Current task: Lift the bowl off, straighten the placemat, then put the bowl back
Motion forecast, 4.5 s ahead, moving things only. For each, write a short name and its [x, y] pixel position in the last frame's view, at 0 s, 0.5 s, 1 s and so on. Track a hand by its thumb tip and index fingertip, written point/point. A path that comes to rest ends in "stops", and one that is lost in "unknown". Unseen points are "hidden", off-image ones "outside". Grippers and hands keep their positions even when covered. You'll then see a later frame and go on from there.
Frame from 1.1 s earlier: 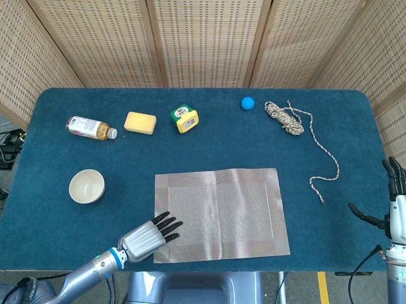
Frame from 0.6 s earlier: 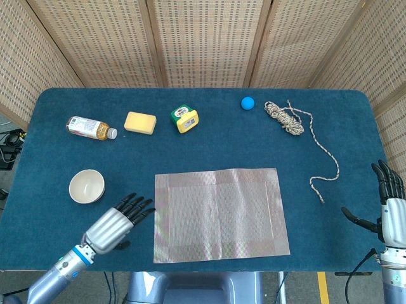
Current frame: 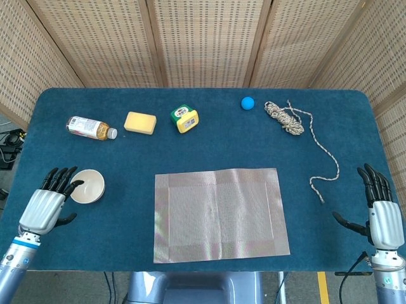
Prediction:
cream bowl: [87, 186] [87, 186] [87, 186] [88, 186] [94, 182] [126, 179] [178, 188] [207, 201] [211, 204] [210, 203]
left robot hand: [76, 215]/[83, 182] [76, 210]/[79, 190] [82, 208]/[83, 193] [89, 205]/[89, 197] [92, 200]/[92, 197] [120, 198]/[121, 194] [167, 204]/[170, 200] [196, 216]/[201, 209] [189, 219]/[202, 200] [173, 215]/[193, 184]
right robot hand: [333, 213]/[358, 168] [333, 213]/[358, 168] [333, 213]/[359, 168] [334, 213]/[360, 168] [335, 213]/[360, 168] [339, 211]/[367, 167] [347, 208]/[379, 164] [352, 206]/[386, 162] stops

